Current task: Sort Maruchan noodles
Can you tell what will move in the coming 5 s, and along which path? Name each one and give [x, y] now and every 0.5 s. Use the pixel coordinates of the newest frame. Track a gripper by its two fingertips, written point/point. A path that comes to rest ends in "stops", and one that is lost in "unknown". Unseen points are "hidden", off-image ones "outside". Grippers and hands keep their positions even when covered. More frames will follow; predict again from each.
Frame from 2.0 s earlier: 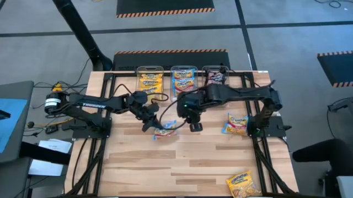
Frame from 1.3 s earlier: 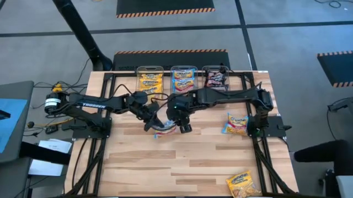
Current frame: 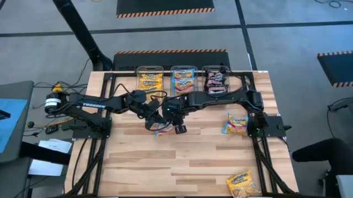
blue Maruchan noodle packet: [165, 129] [169, 125] [173, 121] [176, 111] [181, 89] [181, 86] [182, 91] [183, 94] stops
robot's left gripper: [167, 123]/[167, 123] [167, 121]/[167, 121] [171, 115]/[170, 117] [172, 101]/[172, 103] [173, 86]/[172, 88] [173, 90]/[173, 92] [173, 90]/[173, 92] [173, 90]/[173, 92] [173, 91]/[173, 93] [170, 90]/[169, 93] [157, 93]/[157, 96]
robot's right gripper: [172, 124]/[171, 119] [174, 122]/[174, 121] [180, 119]/[180, 119] [183, 107]/[183, 107] [189, 84]/[189, 84] [187, 84]/[187, 84] [187, 88]/[187, 88] [187, 89]/[187, 89] [186, 91]/[187, 88] [189, 90]/[190, 85] [198, 105]/[199, 99]

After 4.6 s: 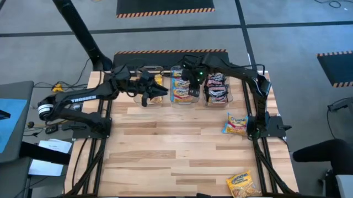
robot's left gripper: [168, 90]/[167, 92] [155, 92]/[155, 95] [147, 98]/[146, 101] [146, 100]/[145, 103] [146, 99]/[145, 102] [146, 95]/[146, 98] [146, 93]/[146, 96] stops
robot's right gripper: [190, 91]/[192, 86] [199, 109]/[200, 103] [201, 133]/[203, 127] [208, 145]/[210, 139] [221, 126]/[224, 119] [238, 120]/[241, 114] [246, 136]/[248, 130] [244, 160]/[243, 152] [245, 180]/[244, 172] [246, 194]/[245, 185] [248, 192]/[249, 184]

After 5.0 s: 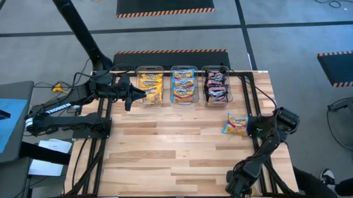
yellow Maruchan noodle packet: [243, 185] [245, 185] hidden [215, 154] [206, 142] [193, 119] [188, 103] [188, 95] [189, 99] [186, 104] [181, 103]
robot's left gripper: [146, 92]/[146, 95] [146, 92]/[146, 95] [146, 93]/[147, 95] [149, 94]/[149, 97] [149, 87]/[151, 89] [150, 92]/[153, 91] [159, 93]/[162, 92] [167, 92]/[170, 91] [169, 92]/[172, 92] [172, 97]/[174, 97] [170, 100]/[173, 100]
robot's right gripper: [248, 192]/[249, 184] [246, 185]/[246, 184] [237, 175]/[237, 175] [222, 160]/[222, 160] [213, 147]/[213, 147] [196, 119]/[196, 119] [195, 97]/[195, 97] [195, 96]/[195, 96] [195, 99]/[195, 99] [192, 106]/[192, 106] [187, 105]/[187, 105]

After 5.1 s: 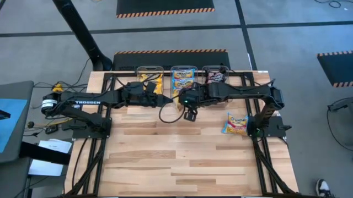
yellow Maruchan noodle packet: [180, 103] [176, 106] [172, 108] [169, 109] [168, 109] [167, 108] [156, 91] [155, 92] [154, 93] stops
robot's left gripper: [170, 100]/[173, 100] [169, 101]/[172, 102] [167, 103]/[171, 103] [168, 103]/[170, 104] [169, 102]/[169, 103] [167, 100]/[168, 100] [152, 86]/[152, 86] [148, 82]/[148, 82] [150, 87]/[150, 87] [148, 90]/[148, 90] [146, 89]/[146, 89]
robot's right gripper: [186, 103]/[186, 103] [182, 105]/[182, 105] [179, 109]/[179, 109] [175, 110]/[175, 110] [175, 110]/[176, 109] [176, 110]/[177, 106] [175, 104]/[176, 97] [179, 103]/[181, 97] stops

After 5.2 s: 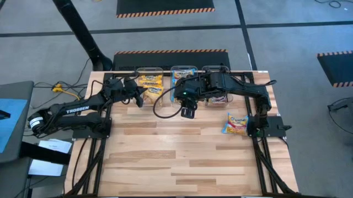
yellow Maruchan noodle packet: [152, 95] [151, 103] [150, 104] [150, 104] [150, 104] [149, 105] [149, 105] [150, 101] stops
robot's left gripper: [148, 88]/[148, 88] [147, 97]/[147, 97] [148, 100]/[148, 101] [149, 92]/[150, 95] [149, 100]/[150, 102] [149, 107]/[151, 109] [147, 111]/[149, 113] [147, 107]/[149, 109] [148, 105]/[150, 106] [150, 107]/[151, 108] [149, 110]/[150, 111]

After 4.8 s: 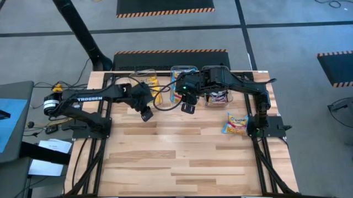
robot's left gripper: [151, 111]/[152, 112] [147, 109]/[148, 111] [142, 105]/[143, 107] [141, 105]/[143, 107] [142, 113]/[144, 114] [143, 114]/[143, 116] [137, 117]/[136, 119] [134, 120]/[133, 123] [134, 120]/[134, 122] [136, 116]/[135, 119] [136, 112]/[136, 114]
robot's right gripper: [182, 99]/[184, 93] [182, 99]/[184, 93] [182, 99]/[184, 93] [182, 99]/[184, 93] [190, 106]/[191, 100] [194, 127]/[195, 120] [206, 147]/[208, 141] [222, 153]/[225, 147] [233, 138]/[235, 133] [237, 129]/[239, 123] [236, 125]/[239, 118]

